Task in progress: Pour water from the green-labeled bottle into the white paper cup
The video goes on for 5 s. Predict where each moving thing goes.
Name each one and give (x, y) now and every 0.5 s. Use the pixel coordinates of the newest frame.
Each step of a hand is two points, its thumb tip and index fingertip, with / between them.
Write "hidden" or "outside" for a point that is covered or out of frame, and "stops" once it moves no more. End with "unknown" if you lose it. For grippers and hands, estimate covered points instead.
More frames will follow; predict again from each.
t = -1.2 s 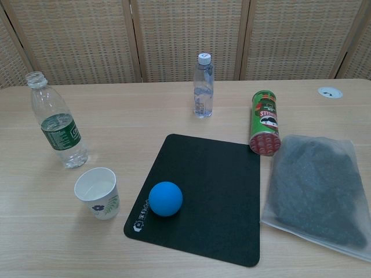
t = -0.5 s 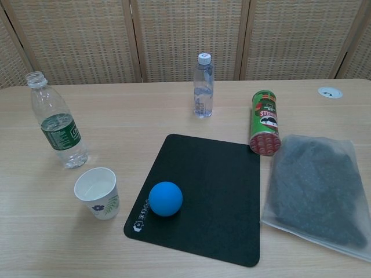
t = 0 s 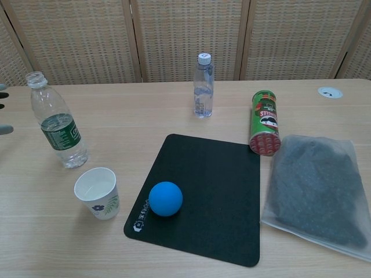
green-labeled clear water bottle: (58, 123) (58, 123) (60, 123) (67, 121) (60, 112) (35, 118) (12, 136) (29, 138) (50, 143) (57, 147) (59, 147)
left robot hand: (12, 129)/(6, 86) (59, 122)/(48, 87) (79, 118)/(70, 89) (83, 115)/(80, 100) (75, 106)/(77, 98) (52, 120)/(57, 111) (30, 149)/(38, 139) (46, 155)/(55, 146) (62, 162)/(75, 148) (66, 166)/(80, 151) (68, 164)/(81, 149)

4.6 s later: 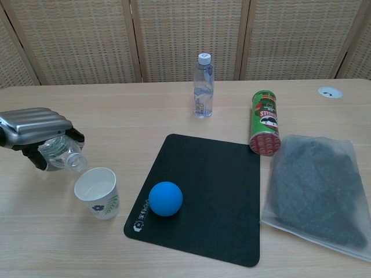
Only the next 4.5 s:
green-labeled clear water bottle: (57, 148) (60, 147) (61, 145) (59, 142) (55, 127) (52, 104) (66, 108) (75, 123) (77, 128) (77, 128)
left robot hand: (67, 167)/(80, 151) (68, 164)/(82, 149) (69, 162)/(83, 147) (69, 160)/(81, 145) (71, 142)/(79, 129) (73, 106)/(76, 98) (84, 102)/(84, 95) (92, 113)/(92, 104) (95, 123)/(89, 97) (67, 124)/(60, 85)

